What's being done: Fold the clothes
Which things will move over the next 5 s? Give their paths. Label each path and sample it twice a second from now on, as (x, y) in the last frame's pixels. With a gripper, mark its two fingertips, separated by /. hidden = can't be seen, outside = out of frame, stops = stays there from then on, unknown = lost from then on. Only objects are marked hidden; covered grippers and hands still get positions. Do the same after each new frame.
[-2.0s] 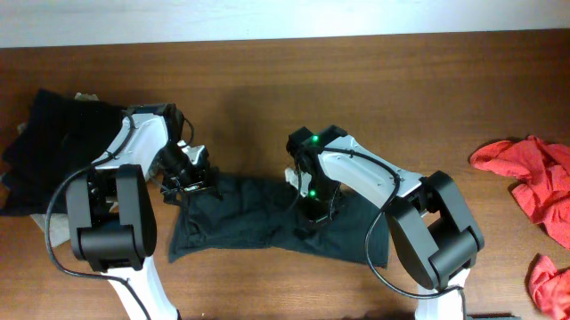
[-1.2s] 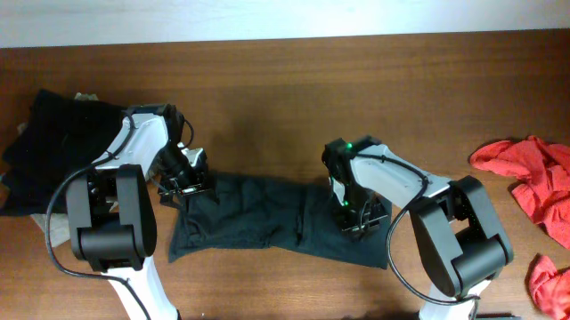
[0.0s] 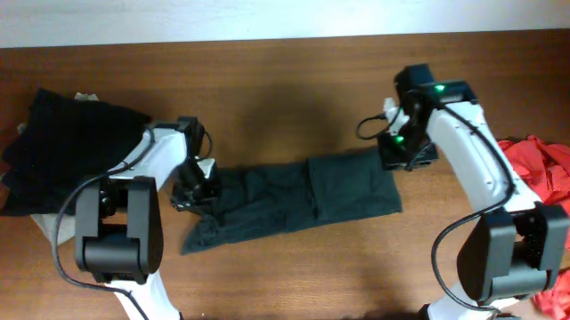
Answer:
dark green garment: (289, 199) (265, 185) (292, 189) (292, 187) (292, 187) (293, 187) (294, 187) (294, 189) (300, 192) (310, 193) (310, 193)
robot's left gripper: (212, 218)/(213, 218) (210, 168)/(210, 168) (307, 180)/(309, 181) (282, 127)/(311, 135) (251, 160)/(276, 164) (251, 163)/(276, 167) (250, 163)/(276, 168) (246, 168)/(272, 172) (243, 161)/(273, 165) (244, 180)/(278, 181) (282, 154)/(308, 158)
robot's right gripper: (383, 169)/(399, 167) (418, 166)/(434, 167) (418, 168)/(434, 169) (389, 170)/(398, 170) (299, 172)/(306, 168) (364, 171)/(372, 171) (318, 215)/(327, 212) (367, 193)/(376, 192) (333, 221)/(337, 220) (375, 167)/(386, 166) (379, 170)/(396, 169)

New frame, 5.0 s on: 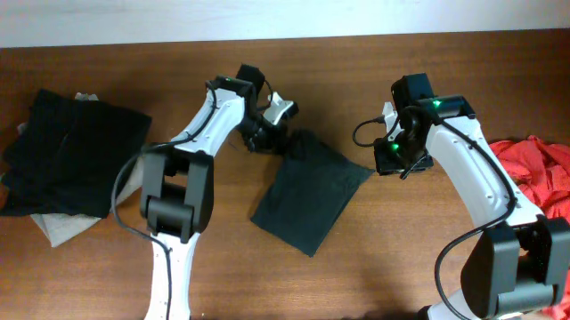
dark green garment: (310, 193) (245, 181) (148, 163) (80, 155) (74, 159) (72, 164) stops
robot's left gripper: (282, 154)/(308, 158) (310, 173)/(310, 173) (162, 104)/(163, 104) (65, 133)/(66, 133) (43, 131)/(76, 107) (186, 145)/(227, 150) (152, 164)/(205, 176) (115, 213)/(182, 228) stops
robot's right gripper: (379, 170)/(396, 169) (381, 173)/(396, 172) (422, 168)/(438, 170) (424, 170)/(439, 172) (419, 168)/(442, 171) (397, 147)/(436, 154) (427, 191)/(478, 194) (420, 217)/(469, 221) (398, 203)/(446, 196) (396, 197)/(443, 191) (395, 197)/(443, 191)

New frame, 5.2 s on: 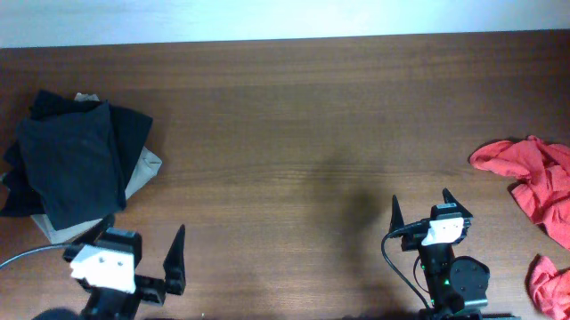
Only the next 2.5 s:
robot's left gripper: (117, 214)/(182, 227) (142, 196)/(194, 200) (156, 200)/(205, 208) stops

